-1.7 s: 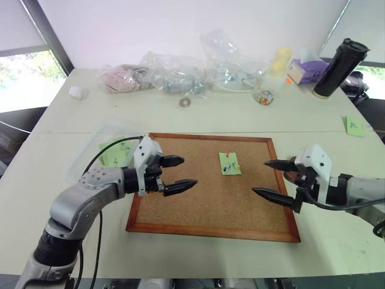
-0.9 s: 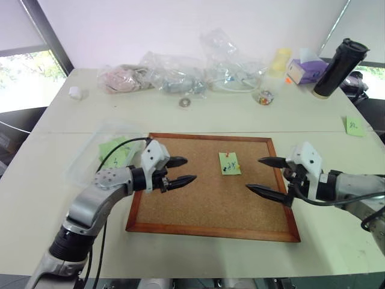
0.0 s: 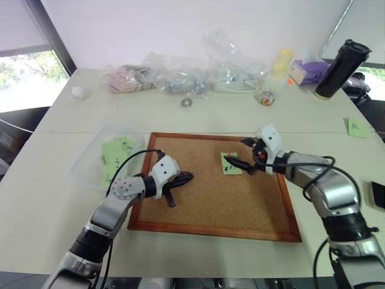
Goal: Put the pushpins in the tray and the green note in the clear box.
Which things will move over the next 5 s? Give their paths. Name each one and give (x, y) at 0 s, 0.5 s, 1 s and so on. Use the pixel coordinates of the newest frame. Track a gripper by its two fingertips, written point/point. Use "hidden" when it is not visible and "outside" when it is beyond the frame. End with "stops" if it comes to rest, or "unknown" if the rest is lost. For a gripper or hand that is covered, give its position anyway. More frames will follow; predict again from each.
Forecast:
red pushpin: (229, 154) (230, 155) (230, 155) (250, 137) (290, 152) (307, 170) (307, 168) hidden (309, 167) (309, 167) hidden
yellow pushpin: hidden hidden hidden (241, 167) (241, 167) (241, 167) (241, 167) (240, 167) (240, 167) (249, 160) (273, 143)
right gripper: (224, 157)/(240, 141) (222, 159)/(238, 144) (226, 156)/(232, 152) (248, 138)/(250, 135) (288, 152)/(290, 150) (300, 171)/(306, 168) (289, 171)/(303, 164) (265, 166)/(279, 157) (245, 168)/(251, 163) (246, 161)/(249, 159) (271, 143)/(273, 141)

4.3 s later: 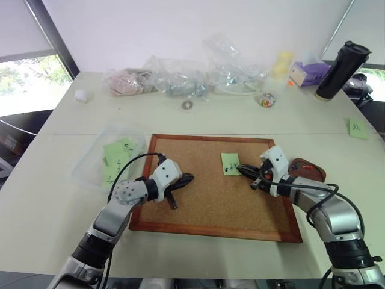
green paper note: (232, 164) (231, 164) (231, 164) (231, 164) (231, 164) (231, 164) (231, 164) (230, 163) (230, 161) (230, 156) (229, 151)
yellow pushpin: (239, 167) (263, 150) (293, 160) (312, 177) hidden hidden (314, 181) (314, 181) hidden hidden hidden
black pushpin: (227, 170) (228, 171) (227, 171) (227, 170) (227, 170) (226, 170) (226, 170) (226, 169) (226, 165) (227, 162) (226, 158)
left gripper: (194, 177)/(192, 175) (195, 177)/(193, 176) (195, 178)/(193, 176) (194, 178)/(192, 176) (195, 178)/(193, 176) (195, 178)/(193, 176) (193, 178)/(191, 176) (193, 178)/(191, 176) (194, 178)/(192, 176) (194, 175)/(189, 168) (201, 166)/(191, 147)
right gripper: (236, 168)/(240, 166) (261, 150)/(264, 148) (291, 159)/(293, 158) (299, 174)/(311, 170) (269, 173)/(286, 163) (231, 172)/(246, 158) (218, 175)/(228, 165) (224, 170)/(226, 168) (224, 166)/(226, 164) (224, 163)/(227, 160) (224, 160)/(226, 157)

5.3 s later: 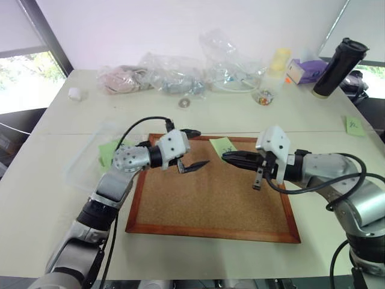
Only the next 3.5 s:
green paper note: (226, 148) (220, 148) (221, 148) (219, 161) (206, 145) (195, 139) (180, 123) (122, 124)
black pushpin: (224, 157) (219, 157) (219, 157) (229, 140) (291, 158) (303, 169) hidden hidden
left gripper: (210, 161)/(202, 133) (217, 159)/(219, 131) (220, 149)/(221, 148) (212, 161)/(215, 158) (201, 147)/(201, 145) (192, 142)/(190, 139) (178, 129)/(175, 126) (123, 128)/(121, 126)
right gripper: (221, 158)/(223, 155) (217, 158)/(218, 155) (217, 158)/(218, 155) (227, 141)/(229, 138) (289, 159)/(291, 156) (298, 169)/(312, 163) (287, 162)/(306, 150) (229, 165)/(239, 141)

